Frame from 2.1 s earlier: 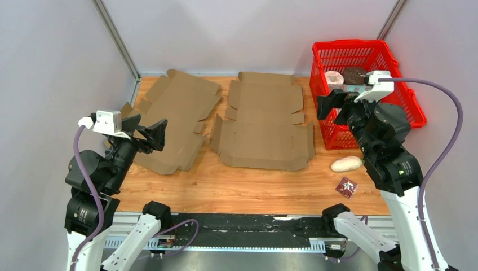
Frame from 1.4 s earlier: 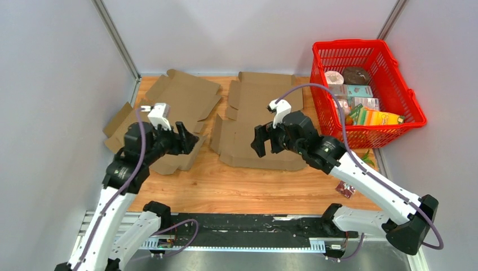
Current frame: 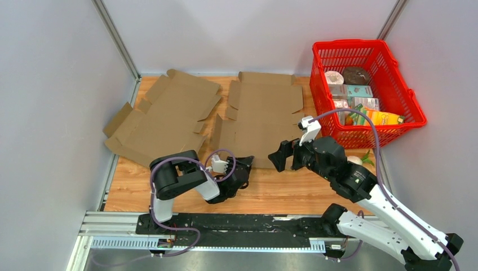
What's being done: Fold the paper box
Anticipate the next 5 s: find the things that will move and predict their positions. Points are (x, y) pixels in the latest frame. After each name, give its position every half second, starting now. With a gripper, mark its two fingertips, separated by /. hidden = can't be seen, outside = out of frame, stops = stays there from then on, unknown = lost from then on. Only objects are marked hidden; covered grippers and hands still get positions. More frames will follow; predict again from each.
brown cardboard box blank: (264, 124) (261, 124) (253, 129) (221, 129) (222, 136) (230, 135) (233, 136) (235, 136) (235, 136) (237, 133) (250, 112)
robot's left gripper: (251, 161)/(253, 156) (251, 158)/(251, 158) (236, 160)/(236, 160) (205, 161)/(205, 161) (188, 159)/(188, 159) (199, 150)/(199, 150) (203, 147)/(203, 147) (203, 147)/(203, 147) (205, 146)/(205, 146) (198, 144)/(206, 150) (148, 135)/(165, 140)
robot's right gripper: (269, 156)/(289, 148) (271, 153)/(292, 145) (274, 144)/(296, 139) (252, 141)/(271, 129) (222, 139)/(233, 113) (220, 139)/(229, 107) (222, 154)/(228, 122) (215, 143)/(218, 121) (210, 139)/(211, 130) (209, 129)/(209, 128) (234, 97)/(234, 97)

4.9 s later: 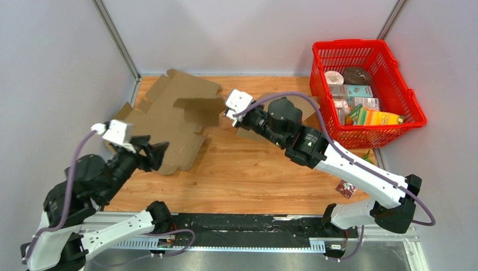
brown cardboard box blank: (250, 115) (245, 92) (221, 88) (234, 109) (246, 128) (245, 129) (247, 130) (262, 135) (267, 138) (263, 142) (260, 145)
robot's left gripper: (153, 135)/(170, 140) (157, 133)/(178, 137) (152, 118)/(171, 119) (152, 114)/(173, 115) (188, 101)/(205, 101) (206, 101)/(219, 101) (219, 95)/(219, 95) (215, 108)/(215, 108) (211, 119)/(211, 119) (207, 125)/(207, 125) (205, 126)/(205, 126)
robot's right gripper: (230, 101)/(230, 101) (251, 79)/(251, 79) (257, 63)/(257, 63) (285, 75)/(285, 75) (278, 86)/(278, 86) (279, 88)/(279, 88) (286, 92)/(289, 91) (266, 97)/(284, 87) (255, 96)/(264, 80) (250, 100)/(256, 84) (244, 102)/(249, 86)

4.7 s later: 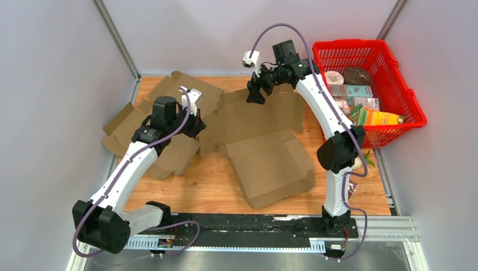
brown cardboard box blank: (261, 144) (259, 147) (255, 150) (251, 154) (249, 156) (249, 156) (249, 156) (248, 156) (249, 158) (253, 165) (260, 166)
robot's left gripper: (206, 126)/(206, 126) (204, 126)/(204, 126) (195, 126)/(201, 129) (198, 95)/(200, 95) (223, 89)/(223, 89) (224, 103)/(229, 104) (214, 91)/(214, 91) (232, 104)/(232, 104) (216, 126)/(218, 127) (219, 132)/(219, 132) (219, 137)/(219, 137)
robot's right gripper: (248, 101)/(252, 85) (245, 100)/(247, 92) (247, 104)/(247, 104) (250, 108)/(250, 108) (250, 109)/(250, 109) (250, 108)/(250, 108) (250, 109)/(250, 109) (250, 108)/(250, 108) (251, 109)/(251, 108) (254, 116)/(254, 116) (260, 116)/(260, 116)

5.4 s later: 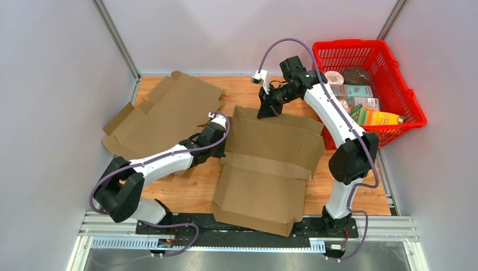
brown cardboard box blank: (267, 168) (263, 167) (260, 165) (261, 162) (261, 159) (258, 158) (256, 158) (257, 159) (261, 161) stops
robot's left gripper: (223, 149)/(223, 149) (233, 149)/(234, 149) (217, 148)/(217, 148) (222, 150)/(222, 150) (221, 145)/(222, 145) (223, 136)/(223, 136) (216, 139)/(216, 139) (212, 141)/(212, 141) (228, 145)/(228, 145) (234, 148)/(234, 148) (217, 114)/(225, 116)

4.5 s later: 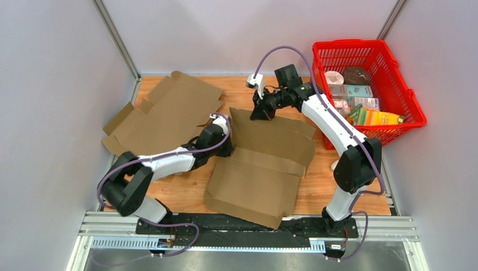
brown cardboard box blank: (259, 165) (259, 163) (258, 161) (256, 159) (255, 158) (254, 157) (258, 157) (268, 157) (265, 152) (267, 148) (269, 147)
robot's left gripper: (233, 148)/(233, 148) (217, 112)/(225, 114) (223, 113)/(226, 114) (223, 113)/(223, 113) (220, 114)/(220, 114) (219, 113)/(219, 113) (221, 120)/(221, 120) (198, 121)/(208, 123) (204, 134)/(214, 138) (218, 134)/(223, 136) (224, 133)/(229, 135)
robot's right gripper: (251, 118)/(251, 118) (250, 114)/(250, 114) (249, 112)/(249, 112) (254, 99)/(268, 92) (251, 92)/(263, 109) (251, 97)/(254, 110) (253, 113)/(253, 114) (254, 110)/(254, 110) (252, 103)/(252, 103) stops

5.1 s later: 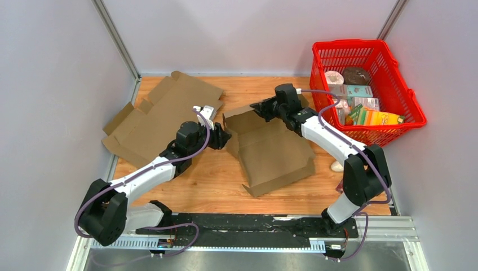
brown cardboard box blank: (270, 147) (266, 144) (264, 145) (261, 143) (260, 142) (259, 142) (262, 146) (264, 149) stops
robot's left gripper: (224, 132)/(230, 134) (219, 127)/(227, 130) (212, 126)/(222, 129) (209, 135)/(216, 136) (236, 151)/(236, 151) (225, 162)/(225, 162) (221, 162)/(221, 162) (208, 147)/(217, 148) (211, 132)/(224, 136) (223, 130)/(230, 133) (222, 140)/(230, 143)
robot's right gripper: (251, 105)/(252, 105) (252, 101)/(252, 101) (253, 101)/(253, 102) (253, 96)/(253, 97) (252, 94)/(252, 95) (254, 94)/(254, 94) (254, 99)/(254, 100) (254, 103)/(255, 103) (254, 101)/(254, 102) (252, 99)/(252, 100) (250, 103)/(250, 104)

